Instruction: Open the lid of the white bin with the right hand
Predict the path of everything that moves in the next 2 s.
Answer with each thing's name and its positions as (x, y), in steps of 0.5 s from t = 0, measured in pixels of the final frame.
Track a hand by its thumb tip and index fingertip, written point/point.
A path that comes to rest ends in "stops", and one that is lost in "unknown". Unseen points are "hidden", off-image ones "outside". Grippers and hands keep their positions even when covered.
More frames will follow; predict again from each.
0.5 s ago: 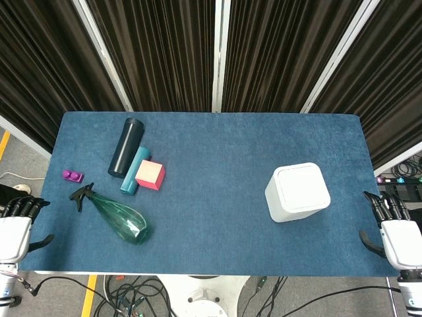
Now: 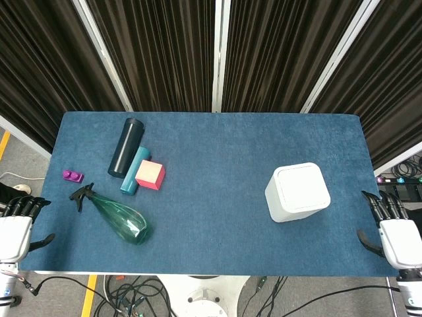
right robot hand: (359, 231)/(363, 192) (318, 221)/(309, 197) (306, 217)/(297, 201) (317, 218)/(308, 197) (357, 232)/(361, 193)

